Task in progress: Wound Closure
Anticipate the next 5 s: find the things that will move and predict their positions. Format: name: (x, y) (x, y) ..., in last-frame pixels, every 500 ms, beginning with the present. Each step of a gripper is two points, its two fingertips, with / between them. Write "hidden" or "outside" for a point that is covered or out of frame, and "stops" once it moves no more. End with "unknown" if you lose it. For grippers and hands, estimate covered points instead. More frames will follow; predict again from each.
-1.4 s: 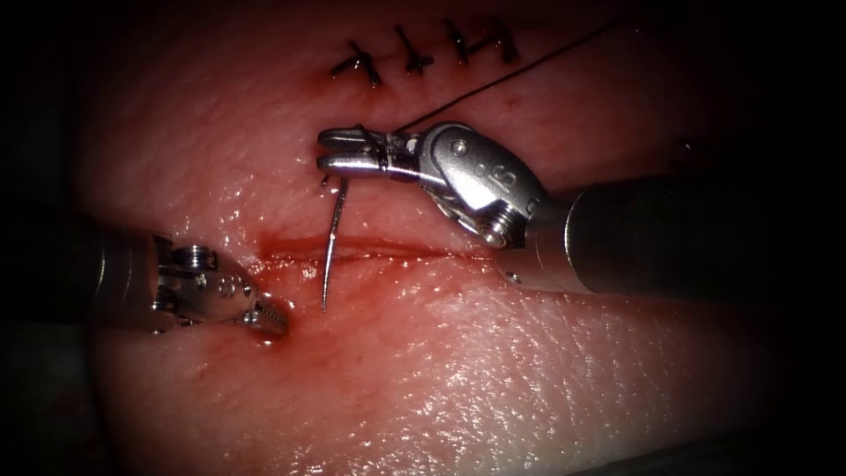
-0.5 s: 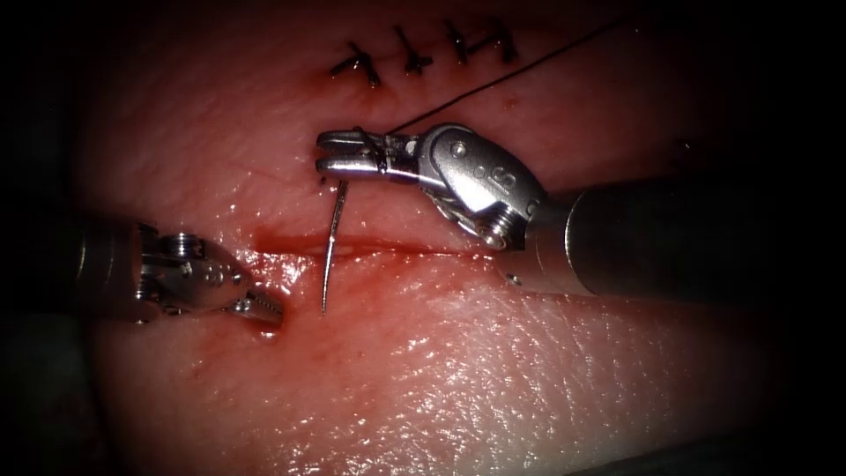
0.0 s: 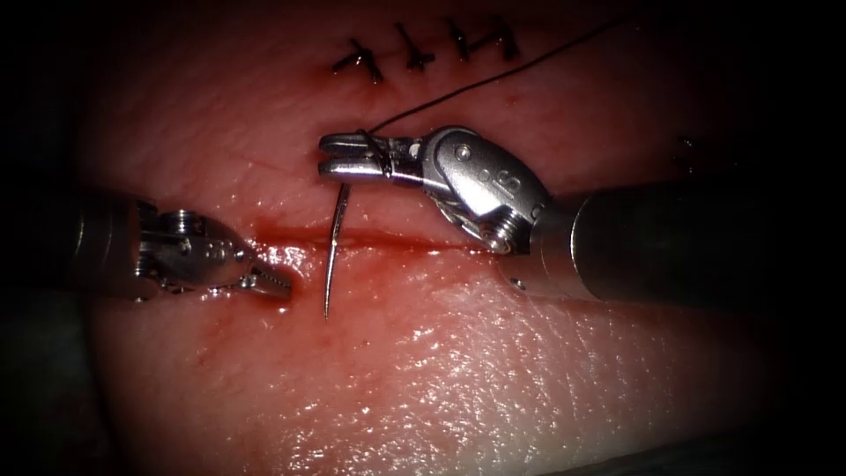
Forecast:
curved metal suture needle: (342, 223) (343, 225) (343, 228) (344, 229) (344, 229) (345, 217) (349, 189) (319, 192) (293, 201) (293, 213) (296, 212)
black suture thread: (456, 98) (455, 99) (454, 100) (449, 101) (440, 101) (433, 103) (431, 106) (426, 107) (418, 110) stops
left gripper: (291, 282)/(287, 295) (298, 264)/(295, 278) (306, 247)/(303, 261) (308, 236)/(305, 252) (302, 233)/(298, 253) (299, 231)/(293, 254) (299, 229)/(293, 254) (296, 230)/(291, 254) (284, 229)/(275, 254) (281, 225)/(266, 260) (265, 225)/(260, 274)
right gripper: (320, 143)/(319, 168) (321, 145)/(320, 170) (322, 147)/(321, 172) (322, 148)/(321, 173) (322, 148)/(321, 173) (323, 139)/(321, 165) (324, 118)/(320, 143) (295, 123)/(291, 149) (271, 139)/(268, 165) (268, 161)/(266, 185) (271, 164)/(268, 188)

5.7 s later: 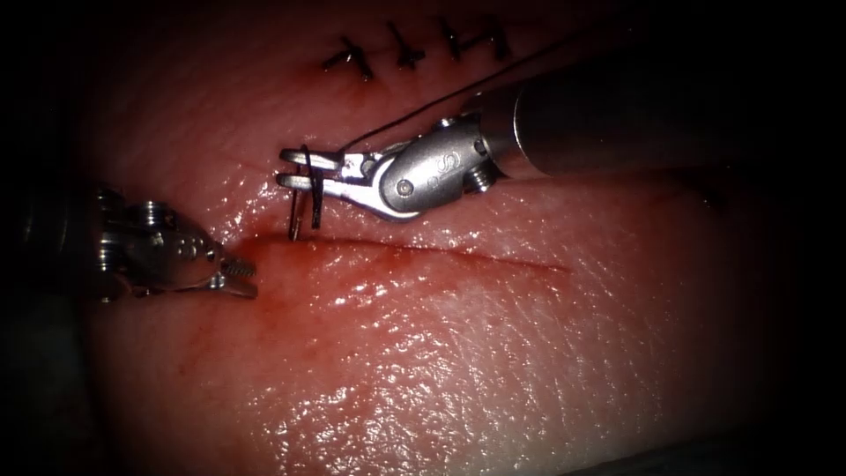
curved metal suture needle: (301, 204) (307, 205) (300, 203) (295, 194) (291, 184) (293, 173) (295, 179) (296, 197) (291, 219) (285, 242) (279, 264)
black suture thread: (430, 108) (428, 112) (431, 113) (430, 114) (429, 115) (425, 116) (424, 117) (422, 120) stops
left gripper: (255, 268)/(255, 294) (266, 327)/(266, 342) (281, 346)/(280, 361) (282, 351)/(280, 366) (279, 352)/(277, 366) (277, 353)/(276, 367) stops
right gripper: (282, 155)/(278, 178) (275, 165)/(274, 189) (266, 149)/(264, 171) (260, 138)/(257, 159) (257, 132)/(253, 152) (259, 141)/(255, 157) (263, 152)/(258, 168) (263, 174)/(259, 187) (259, 199)/(256, 210) (255, 224)/(252, 235) (250, 249)/(249, 259)

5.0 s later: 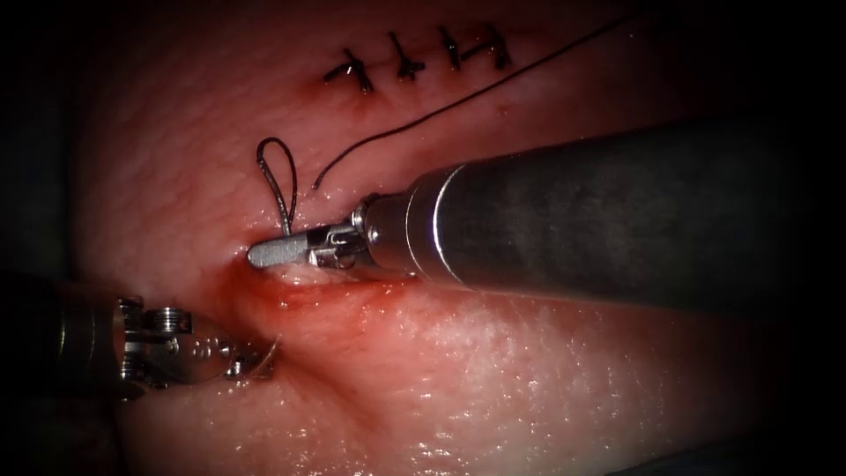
curved metal suture needle: (279, 264) (279, 263) (278, 260) (271, 274) (272, 268) (274, 263) (274, 262) (270, 278) (267, 294) (268, 293) (276, 280)
right gripper: (250, 249)/(249, 259) (251, 246)/(250, 257) (249, 243)/(247, 254) (239, 213)/(233, 251) (244, 201)/(238, 231) (249, 188)/(244, 211) (253, 184)/(249, 199) (255, 212)/(253, 224) (262, 232)/(260, 243) (263, 232)/(260, 245) (262, 209)/(245, 237)

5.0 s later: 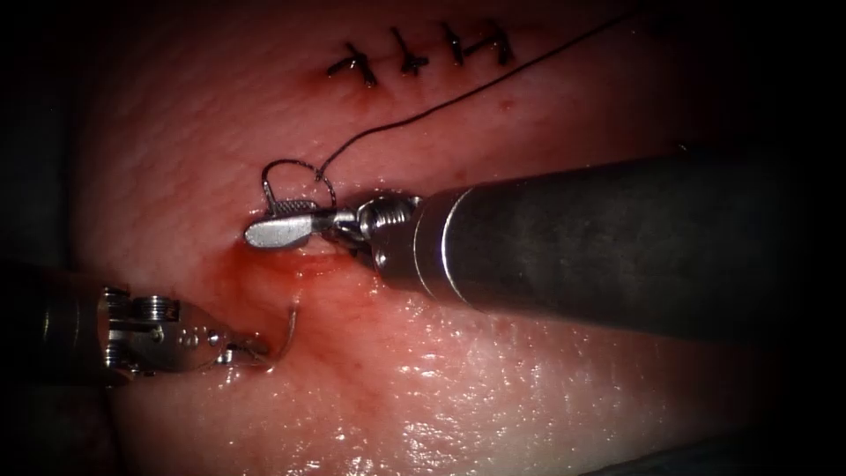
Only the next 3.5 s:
curved metal suture needle: (276, 280) (281, 271) (285, 261) (290, 251) stops
left gripper: (268, 346)/(266, 360) (273, 324)/(271, 357) (278, 301)/(277, 355) (283, 279)/(283, 353) (303, 266)/(304, 362) (322, 279)/(323, 332) (327, 290)/(327, 315) (325, 291)/(325, 315)
right gripper: (262, 209)/(245, 237) (290, 200)/(274, 237) (317, 190)/(303, 237) (345, 181)/(332, 237) (364, 180)/(355, 238) stops

